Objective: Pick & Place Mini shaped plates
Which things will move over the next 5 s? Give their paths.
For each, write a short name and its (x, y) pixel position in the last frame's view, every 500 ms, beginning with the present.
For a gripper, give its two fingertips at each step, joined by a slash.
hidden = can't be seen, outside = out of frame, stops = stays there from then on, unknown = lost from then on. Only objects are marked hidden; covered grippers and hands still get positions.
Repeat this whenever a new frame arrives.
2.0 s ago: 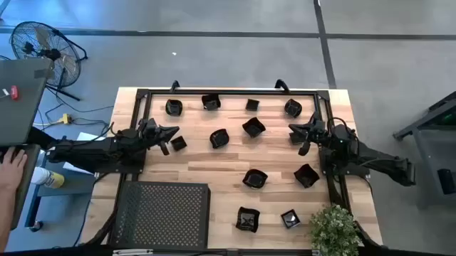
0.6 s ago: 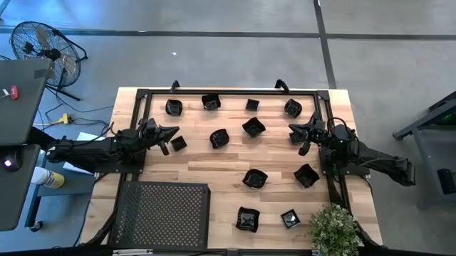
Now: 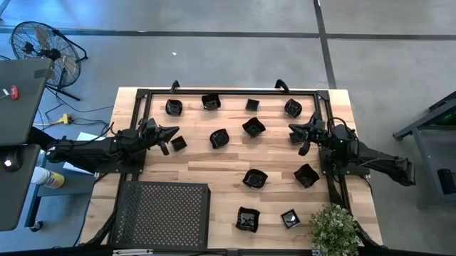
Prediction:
robot's left gripper: (179, 128)/(179, 128) (177, 123)/(177, 123) (184, 120)/(184, 120) (204, 109)/(205, 109) (202, 111)/(210, 110) (225, 107)/(231, 107) (222, 108)/(227, 110) (207, 83)/(209, 83) (196, 85)/(202, 85) (195, 92)/(201, 92) (203, 92)/(203, 92)
robot's right gripper: (289, 126)/(289, 126) (289, 126)/(289, 126) (300, 110)/(300, 110) (302, 107)/(302, 107) (300, 109)/(301, 109) (299, 111)/(299, 111) (296, 113)/(296, 113) stops

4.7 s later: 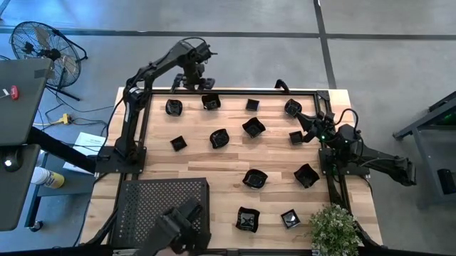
black rounded mini plate: (219, 139) (219, 139) (219, 139) (219, 139) (220, 139) (216, 149) (200, 176) (182, 197) (158, 204) (146, 205) (143, 200)
robot's left gripper: (196, 94)/(201, 95) (212, 93)/(212, 93) (219, 113)/(219, 113) (210, 133)/(214, 134) (210, 136)/(214, 137) (213, 134)/(213, 134) (206, 154)/(206, 154) (163, 192)/(163, 192) (147, 194)/(147, 194) (136, 184)/(136, 184) (139, 189)/(139, 189)
robot's right gripper: (296, 114)/(296, 114) (295, 114)/(295, 114) (289, 118)/(289, 118) (284, 121)/(284, 121) stops

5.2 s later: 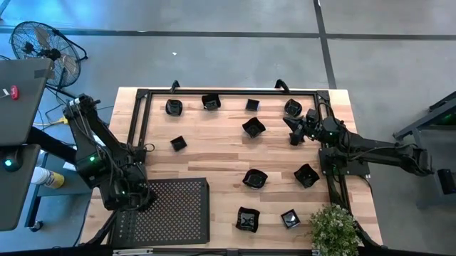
black wavy-edged mini plate: (211, 102) (211, 102) (211, 102) (211, 102) (211, 102) (211, 102) (211, 102) (211, 102) (214, 104) (222, 109) (224, 114)
robot's left gripper: (140, 188)/(140, 189) (139, 185)/(139, 190) (169, 136)/(169, 136) (193, 119)/(193, 119) (189, 110)/(189, 110) (189, 109)/(189, 109) (190, 110)/(190, 110) (190, 110)/(190, 110) (190, 110)/(190, 110) (191, 111)/(191, 111) (208, 109)/(212, 112)
robot's right gripper: (283, 118)/(283, 118) (284, 117)/(284, 117) (283, 115)/(283, 115) (258, 108)/(258, 108) (230, 101)/(231, 101) (221, 102)/(224, 101) (218, 102)/(221, 101) (218, 102)/(220, 102) (222, 101)/(222, 101) (231, 103)/(231, 103) (234, 114)/(234, 114)

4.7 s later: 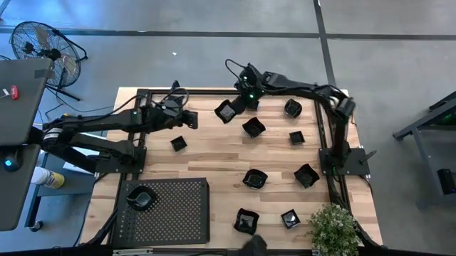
black wavy-edged mini plate: (226, 112) (223, 115) (221, 118) (219, 117) (209, 137) (194, 178) (180, 202) (167, 225) stops
robot's left gripper: (197, 112)/(198, 112) (211, 112)/(215, 115) (212, 114)/(213, 116) (209, 109)/(209, 109) (202, 131)/(202, 131) (183, 189)/(183, 189) (163, 218)/(163, 218) (163, 216)/(163, 216) (162, 216)/(163, 220) (179, 157)/(179, 157) (181, 137)/(181, 137)
robot's right gripper: (234, 107)/(234, 107) (231, 113)/(231, 113) (229, 112)/(229, 112) (232, 107)/(233, 104) (255, 100)/(255, 99) (255, 107)/(255, 106) stops

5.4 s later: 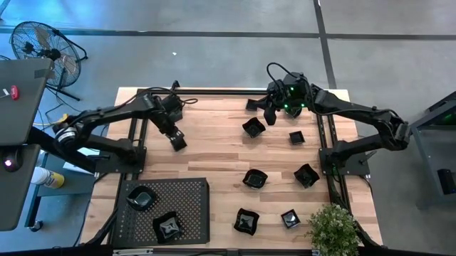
black square mini plate: (179, 144) (179, 144) (180, 144) (181, 138) (177, 160) (179, 172) (182, 181) (185, 191) stops
robot's left gripper: (175, 135)/(176, 136) (173, 136)/(176, 140) (176, 141)/(176, 141) (177, 134)/(177, 134) (179, 150)/(179, 150) (180, 181)/(180, 181) (188, 188)/(188, 188) (185, 187)/(185, 187) (185, 186)/(185, 190) (191, 148)/(192, 148) (176, 101)/(176, 101)

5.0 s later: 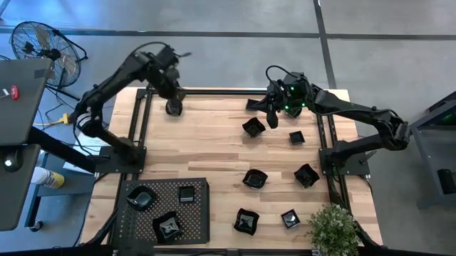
robot's left gripper: (176, 101)/(176, 101) (161, 97)/(161, 97) (162, 98)/(162, 98) (175, 103)/(175, 103) (177, 108)/(177, 108) (172, 113)/(172, 113) (175, 115)/(175, 115) (176, 116)/(179, 115) (169, 120)/(173, 116) (171, 118)/(172, 117) (170, 110)/(170, 110)

